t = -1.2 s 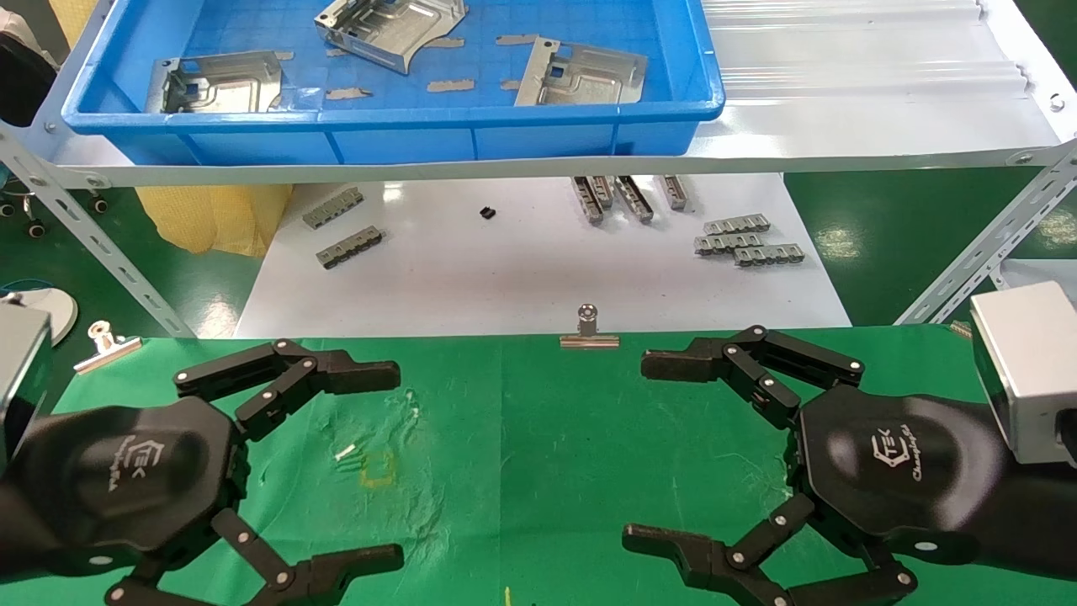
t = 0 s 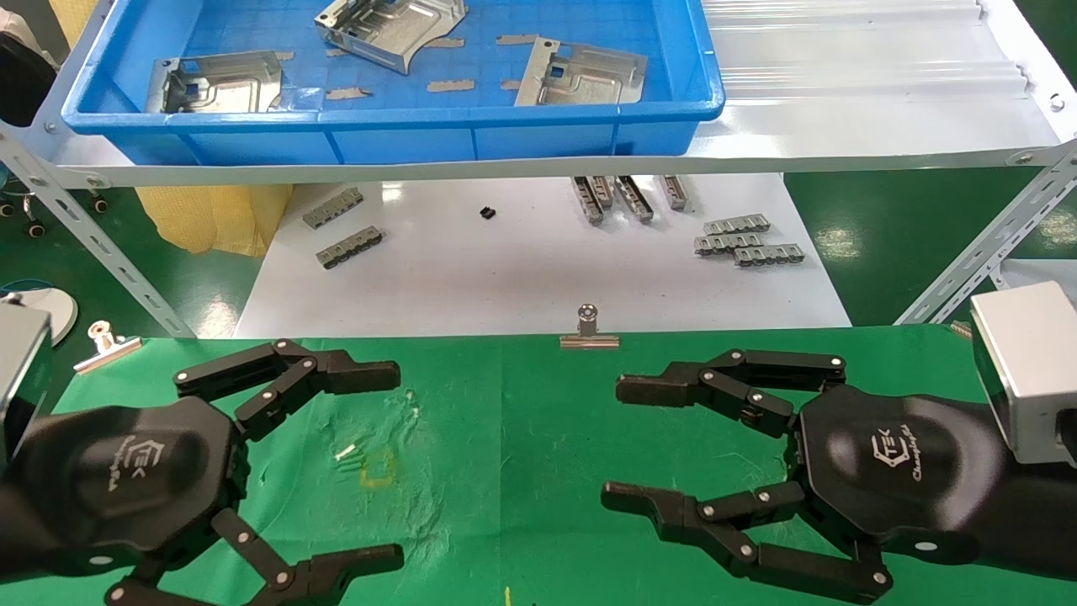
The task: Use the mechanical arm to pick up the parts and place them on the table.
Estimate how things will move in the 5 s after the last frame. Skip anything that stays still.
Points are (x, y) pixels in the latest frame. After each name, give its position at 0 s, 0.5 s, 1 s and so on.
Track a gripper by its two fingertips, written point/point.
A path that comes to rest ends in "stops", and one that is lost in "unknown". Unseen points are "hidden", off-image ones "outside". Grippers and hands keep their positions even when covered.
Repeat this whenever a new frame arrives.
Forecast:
stamped silver metal plate: (390, 25) (390, 25) (390, 25) (390, 25) (390, 25) (390, 25) (393, 25) hidden (421, 0) (410, 169) (394, 358)
robot's left gripper: (398, 534)/(394, 383) (398, 534)/(394, 384) (406, 376)/(386, 254) outside outside outside outside outside outside (442, 40)/(436, 26) (413, 326)/(413, 314)
robot's right gripper: (616, 507)/(622, 389) (605, 466)/(608, 420) (604, 447)/(605, 437) (604, 446)/(605, 438) (604, 447)/(605, 438) (604, 456)/(606, 429) (610, 490)/(615, 401) (626, 527)/(632, 376) (635, 541)/(640, 367) stops

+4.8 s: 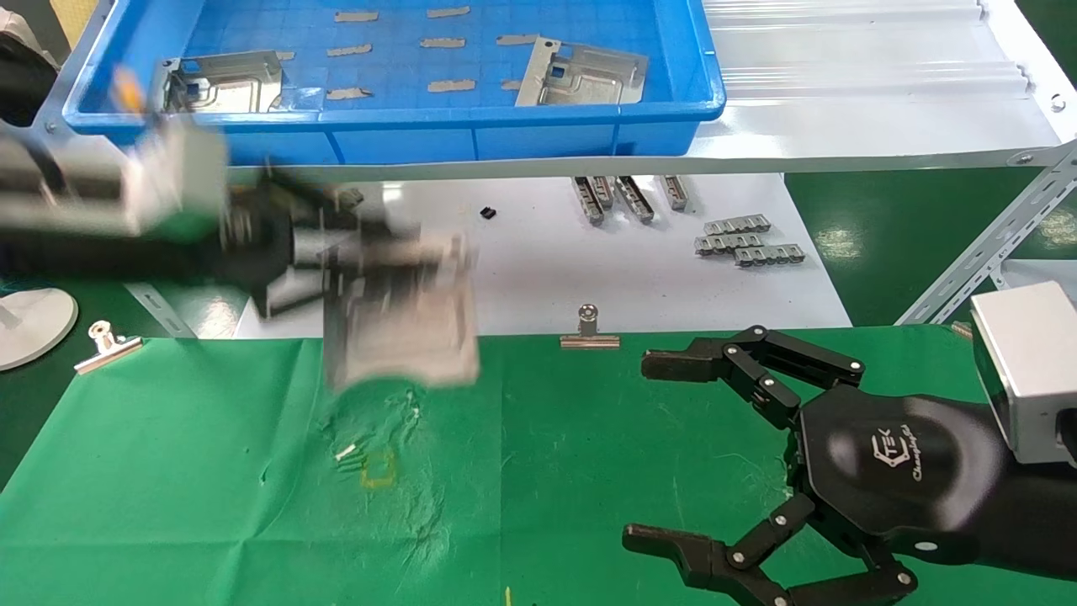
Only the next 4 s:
stamped silver metal plate: (401, 310) (382, 453) stops
robot's left gripper: (422, 246)/(421, 232) (405, 401)/(406, 390) (404, 414)/(405, 399) (417, 395)/(414, 356) (415, 400)/(406, 331) (414, 392)/(398, 310) (409, 401)/(391, 308) (402, 453)/(388, 336) (397, 549)/(395, 392)

